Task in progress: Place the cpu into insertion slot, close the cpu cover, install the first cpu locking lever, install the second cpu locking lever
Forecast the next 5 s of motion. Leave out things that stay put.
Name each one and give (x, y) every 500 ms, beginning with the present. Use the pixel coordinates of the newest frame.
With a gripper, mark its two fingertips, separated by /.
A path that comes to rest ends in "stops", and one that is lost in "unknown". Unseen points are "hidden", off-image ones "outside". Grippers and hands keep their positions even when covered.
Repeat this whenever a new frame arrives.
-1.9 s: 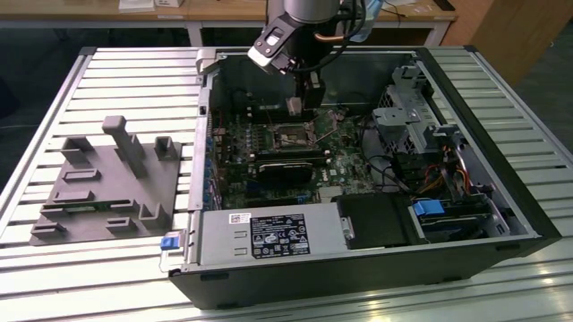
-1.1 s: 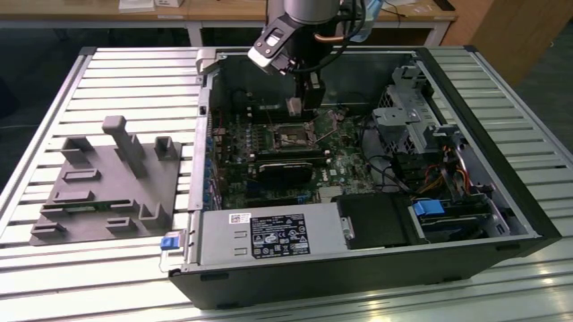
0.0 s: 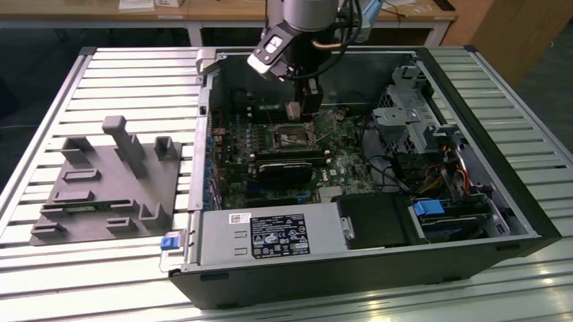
silver cpu chip: (297, 110) (297, 113) (296, 115) (295, 117) (295, 120) (295, 122) (294, 125) (294, 127) (293, 129) stops
gripper: (304, 126)/(300, 110) (303, 129)/(299, 112) (302, 131)/(298, 115) (302, 133)/(298, 117) (301, 135)/(297, 119) (300, 138)/(296, 121) (299, 140)/(296, 124) (298, 142)/(295, 126) (297, 144)/(294, 128) stops

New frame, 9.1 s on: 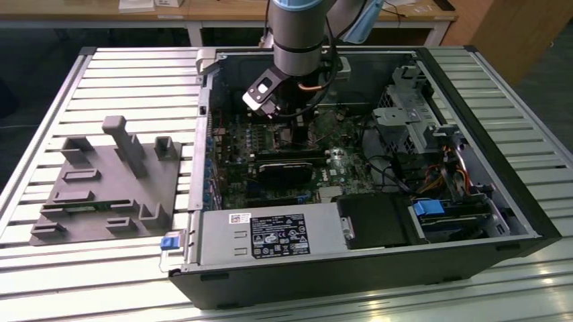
gripper: (296, 150)/(293, 131) (296, 150)/(293, 131) (296, 149)/(293, 131) (296, 150)/(293, 131) (296, 148)/(293, 130) (296, 145)/(294, 130) (296, 142)/(295, 133) (296, 138)/(296, 137) stops

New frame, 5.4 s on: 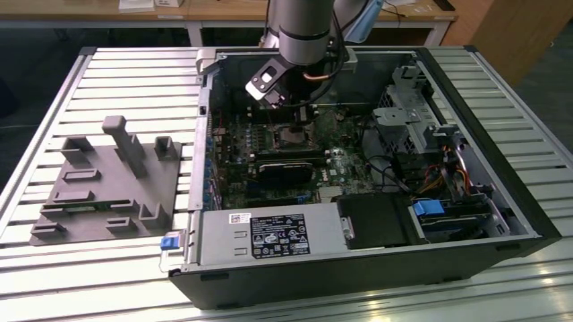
gripper: (296, 136)/(296, 136) (296, 135)/(296, 135) (296, 134)/(296, 134) (297, 132)/(297, 132) (297, 129)/(297, 129) (297, 126)/(297, 125) (297, 128)/(297, 128) (298, 129)/(298, 128) (298, 124)/(298, 124) (309, 122)/(309, 122) (316, 122)/(316, 122)

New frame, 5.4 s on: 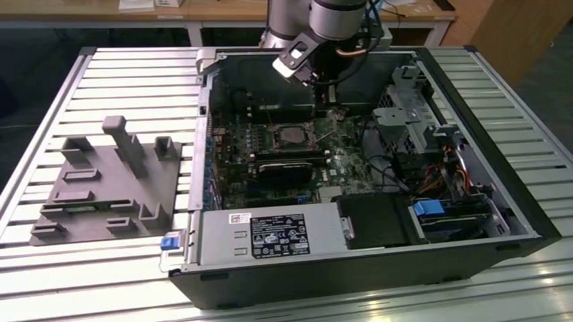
gripper: (318, 122)/(318, 122) (322, 121)/(322, 121) (325, 121)/(325, 121) (328, 121)/(328, 121) (330, 121)/(330, 121) (332, 120)/(332, 120) (334, 120)/(334, 120) (336, 120)/(336, 120) (338, 120)/(338, 120) stops

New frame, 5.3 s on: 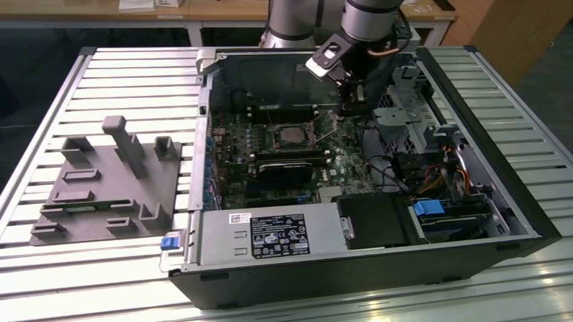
metal cpu cover: (325, 126) (325, 126) (325, 126) (324, 126) (323, 124) (319, 122) (316, 121) (313, 120) (311, 120) stops
gripper: (342, 120)/(341, 119) (343, 120)/(343, 120) (343, 121)/(342, 121) (342, 122)/(342, 122) (338, 122)/(338, 122) (331, 123)/(331, 122) (326, 123)/(325, 123) (320, 123)/(320, 123) (316, 123)/(315, 123) (313, 124)/(313, 124) (311, 126)/(311, 126)

